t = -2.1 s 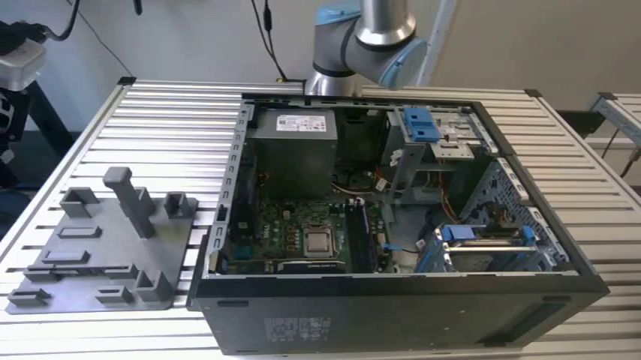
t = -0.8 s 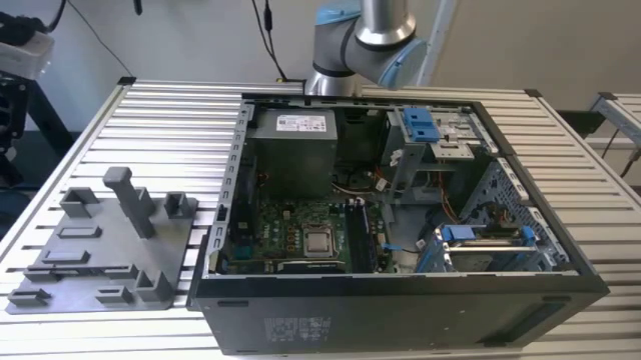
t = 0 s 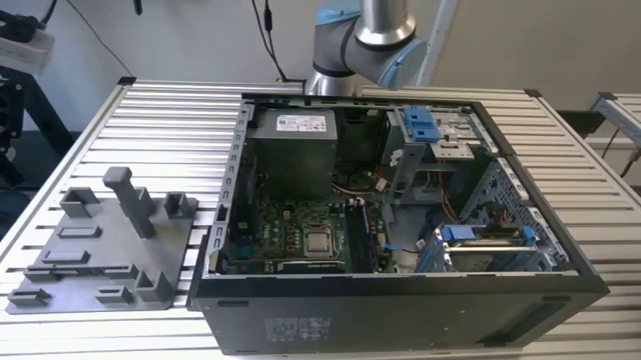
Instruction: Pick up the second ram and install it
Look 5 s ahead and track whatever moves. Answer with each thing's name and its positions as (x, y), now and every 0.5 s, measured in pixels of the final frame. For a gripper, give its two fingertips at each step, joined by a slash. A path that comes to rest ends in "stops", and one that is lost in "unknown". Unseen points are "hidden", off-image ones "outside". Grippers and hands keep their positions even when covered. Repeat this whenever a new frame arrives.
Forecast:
gripper: (10, 186)/(10, 186) (11, 186)/(10, 187) (11, 187)/(11, 187) (12, 188)/(11, 188) (12, 188)/(12, 189) (12, 189)/(12, 189) (12, 189)/(12, 189) (12, 189)/(12, 189) (17, 183)/(7, 196) (21, 176)/(1, 202) (21, 177)/(1, 203)

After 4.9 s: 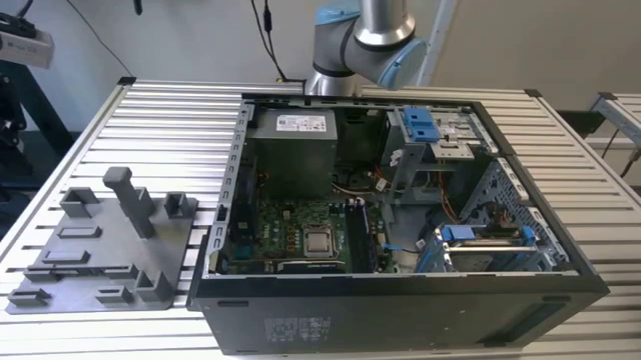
gripper: (21, 176)/(1, 202) (24, 177)/(4, 203) (26, 180)/(7, 206) (29, 184)/(11, 210) (35, 188)/(18, 214) (39, 191)/(21, 217) (43, 196)/(26, 222) (46, 200)/(30, 226) (48, 204)/(33, 229) (51, 207)/(36, 233) (54, 211)/(39, 236)

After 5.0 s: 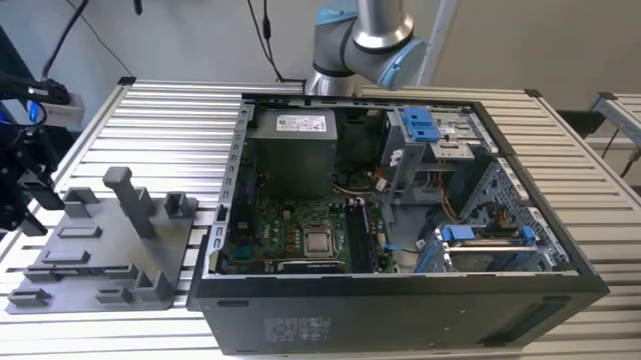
gripper: (54, 211)/(39, 236) (56, 214)/(42, 239) (59, 217)/(45, 242) (62, 221)/(48, 246) (65, 224)/(52, 249) (68, 228)/(55, 253) (70, 233)/(58, 258) (72, 239)/(60, 264) (75, 245)/(63, 269) (77, 249)/(66, 273) (80, 252)/(69, 276)

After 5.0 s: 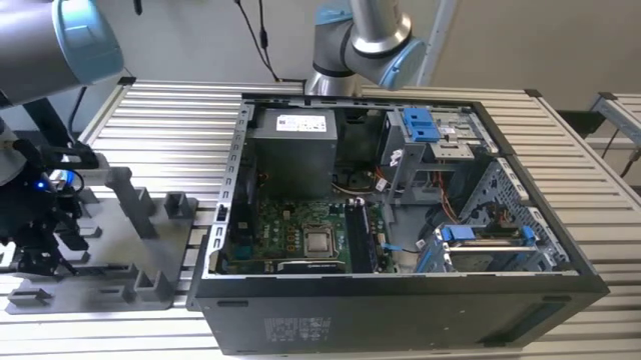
gripper: (80, 252)/(69, 276) (81, 254)/(71, 279) (82, 257)/(72, 281) (83, 258)/(74, 283) (84, 259)/(75, 283) (84, 259)/(75, 283) (83, 262)/(76, 281) (82, 266)/(78, 277) stops

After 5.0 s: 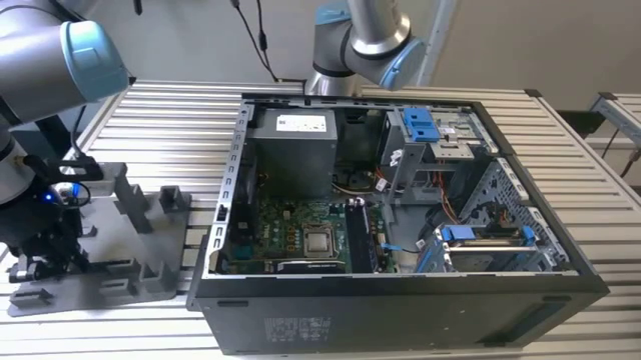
gray RAM stick: (81, 268) (81, 268) (81, 268) (79, 266) (76, 264) (73, 261) (71, 259) (69, 257) (67, 254) (64, 250) (62, 245)
gripper: (80, 270)/(79, 273) (80, 270)/(79, 273) (80, 270)/(79, 273) (80, 269)/(78, 272) (75, 265)/(74, 267) (72, 262)/(71, 265) (72, 261)/(71, 264) (69, 259)/(68, 262) (66, 255)/(65, 258) (63, 252)/(61, 255) (58, 247)/(57, 250)

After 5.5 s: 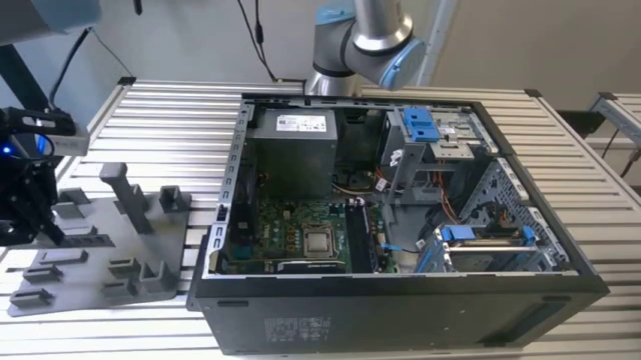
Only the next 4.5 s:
gray RAM stick: (59, 241) (55, 237) (52, 232) (49, 227) (46, 225) (45, 224) (45, 224) (44, 222) (40, 217) (34, 211)
gripper: (54, 243)/(53, 246) (50, 239)/(48, 242) (45, 233)/(43, 236) (40, 228)/(38, 231) (37, 225)/(35, 228) (36, 225)/(34, 228) (36, 225)/(34, 228) (35, 224)/(34, 227) (31, 220)/(30, 223) (23, 213)/(21, 216)

